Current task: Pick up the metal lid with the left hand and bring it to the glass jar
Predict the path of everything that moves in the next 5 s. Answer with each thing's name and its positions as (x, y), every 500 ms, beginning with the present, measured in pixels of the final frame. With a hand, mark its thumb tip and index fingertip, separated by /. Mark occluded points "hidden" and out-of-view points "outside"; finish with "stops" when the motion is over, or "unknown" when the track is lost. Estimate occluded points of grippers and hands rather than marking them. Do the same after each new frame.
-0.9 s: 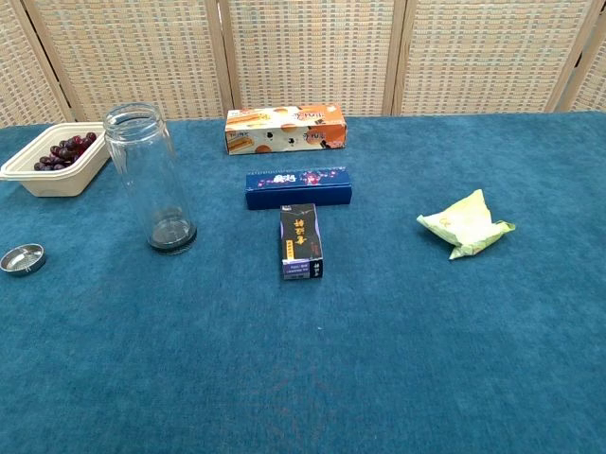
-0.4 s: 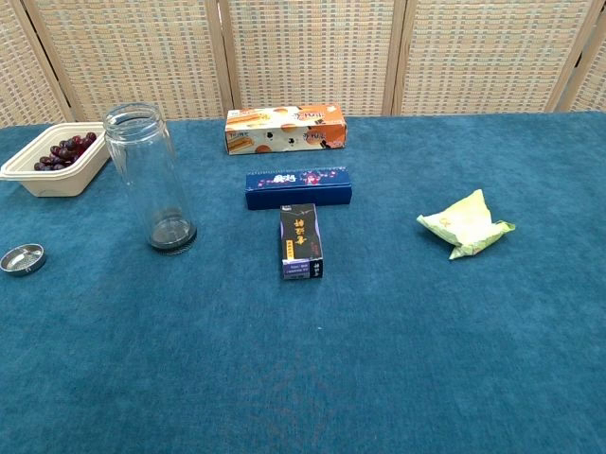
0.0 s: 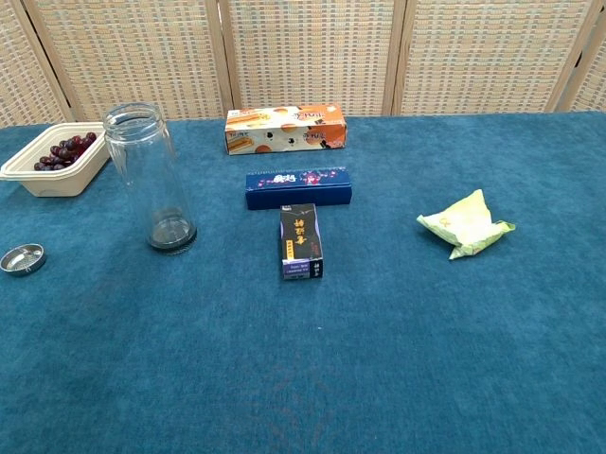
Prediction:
round metal lid: (23, 259) (23, 259) (23, 259) (23, 259) (23, 259) (23, 251) (29, 194) (69, 100) (118, 76) (128, 103) (133, 119)
left robot hand: outside outside outside (18, 253)/(21, 242) (18, 254)/(18, 245) (17, 245)/(16, 239) (21, 184)/(21, 177) (60, 84)/(59, 76) (112, 57)/(110, 50) (123, 85)/(122, 78) (121, 96)/(133, 44)

